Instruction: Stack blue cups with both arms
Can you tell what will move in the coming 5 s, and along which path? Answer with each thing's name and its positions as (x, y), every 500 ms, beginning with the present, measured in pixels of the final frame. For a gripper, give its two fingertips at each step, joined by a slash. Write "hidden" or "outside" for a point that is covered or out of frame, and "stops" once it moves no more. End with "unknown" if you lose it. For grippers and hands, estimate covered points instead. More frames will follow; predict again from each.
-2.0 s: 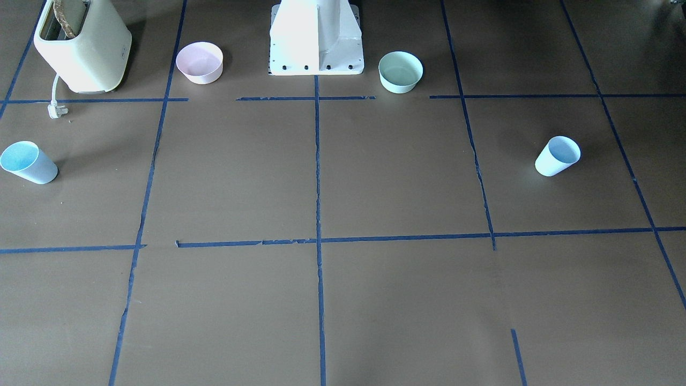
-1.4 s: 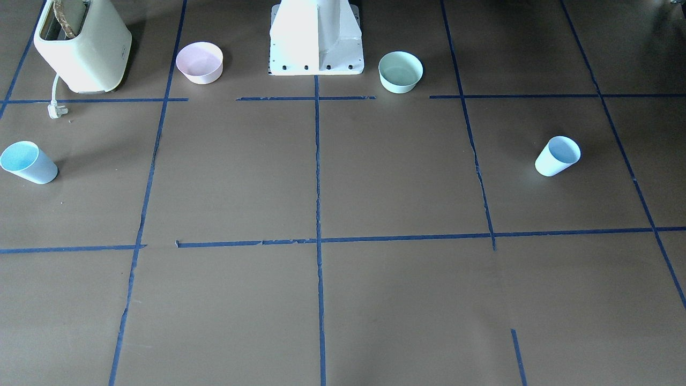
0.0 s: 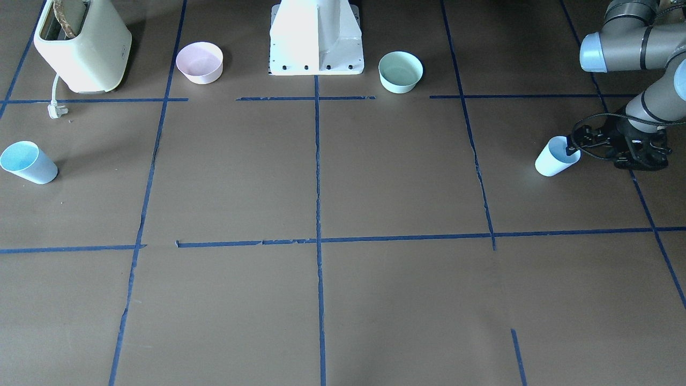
light blue cup: (557, 157) (551, 157) (544, 157) (466, 158) (365, 158) (314, 159) (318, 160) stops
robot's left gripper: (606, 156)/(569, 153) (594, 162)/(562, 159) (564, 162)/(560, 162) (464, 166)/(463, 166) (350, 160)/(349, 160) (329, 159)/(328, 159) (333, 161)/(332, 161) (344, 154)/(322, 153) (366, 129)/(327, 124) (372, 128)/(333, 123) (373, 129)/(334, 124)
robot's right gripper: outside outside outside outside outside outside outside outside outside (22, 150)/outside (31, 155)/outside

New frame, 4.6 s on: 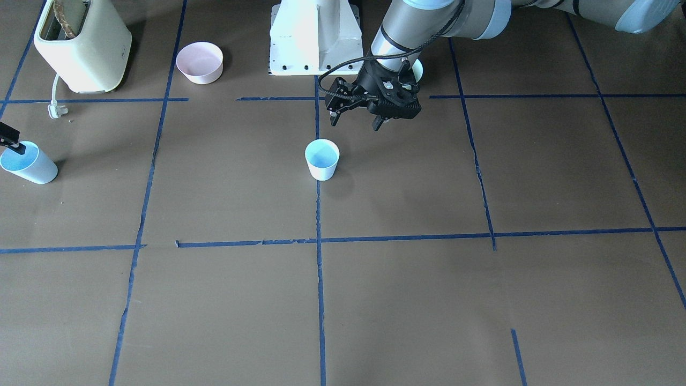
light blue cup: (29, 162) (29, 162) (39, 161) (72, 156) (141, 146) (257, 129) (301, 131) (322, 135) (324, 142) (322, 151) (322, 155)
robot's left gripper: (372, 128)/(334, 123) (373, 128)/(334, 124) (373, 129)/(334, 124) (375, 130)/(337, 125) (403, 144)/(363, 140) (480, 165)/(440, 160) (497, 170)/(457, 164) stops
robot's right gripper: (26, 151)/outside (32, 157)/outside (30, 165)/(23, 166) (48, 161)/(47, 161) (122, 153)/(121, 154) (257, 128)/(256, 128) (303, 126)/(302, 126) (313, 145)/(311, 145) (312, 146)/(310, 146) (308, 146)/(307, 146) (317, 144)/(295, 143)

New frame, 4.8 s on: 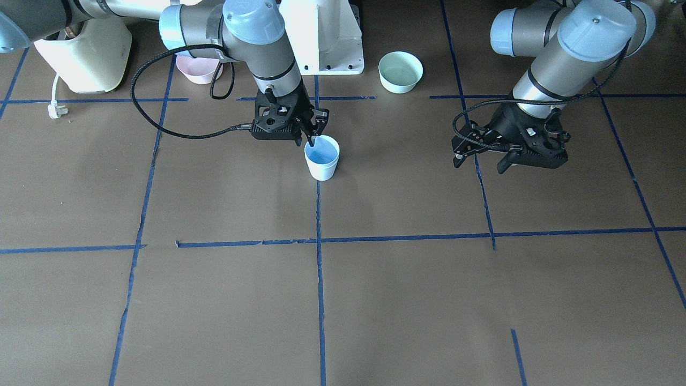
robot's left gripper: (496, 170)/(456, 165) (510, 174)/(470, 168) (612, 194)/(567, 184) outside outside outside outside outside outside outside outside
robot's right gripper: (312, 146)/(303, 146) (295, 140)/(258, 140) (150, 167)/(107, 170) (2, 175)/outside outside outside outside outside outside outside outside

